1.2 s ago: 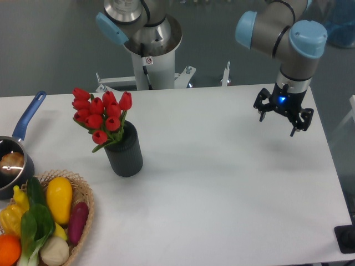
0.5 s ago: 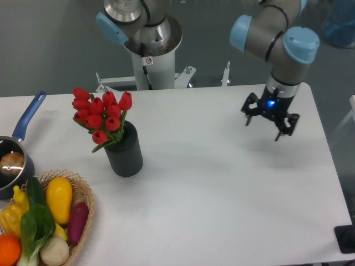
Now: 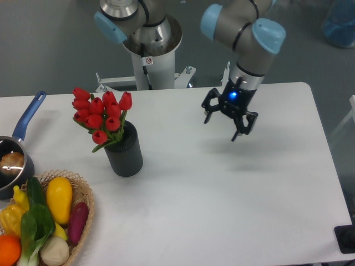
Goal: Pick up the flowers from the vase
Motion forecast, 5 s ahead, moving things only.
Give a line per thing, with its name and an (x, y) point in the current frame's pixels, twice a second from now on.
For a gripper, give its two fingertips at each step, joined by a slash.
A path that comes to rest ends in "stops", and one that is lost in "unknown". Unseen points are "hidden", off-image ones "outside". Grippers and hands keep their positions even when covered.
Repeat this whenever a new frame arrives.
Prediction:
red tulip bouquet: (105, 119) (105, 119) (105, 119) (105, 119) (105, 118) (106, 115) (108, 104) (97, 77) (114, 64) (201, 87) (273, 121)
dark ribbed vase: (124, 150) (124, 150) (124, 150) (124, 150) (124, 150) (123, 150) (128, 148) (128, 148) (131, 142) stops
gripper: (232, 139)/(207, 123) (198, 142)/(174, 123) (162, 143)/(141, 121) (138, 130)/(118, 106) (122, 133)/(107, 109) (119, 119)/(119, 119) (123, 111)/(123, 111) (111, 83)/(111, 83) (108, 65)/(108, 65) (216, 88)/(216, 88) (297, 115)/(297, 115)

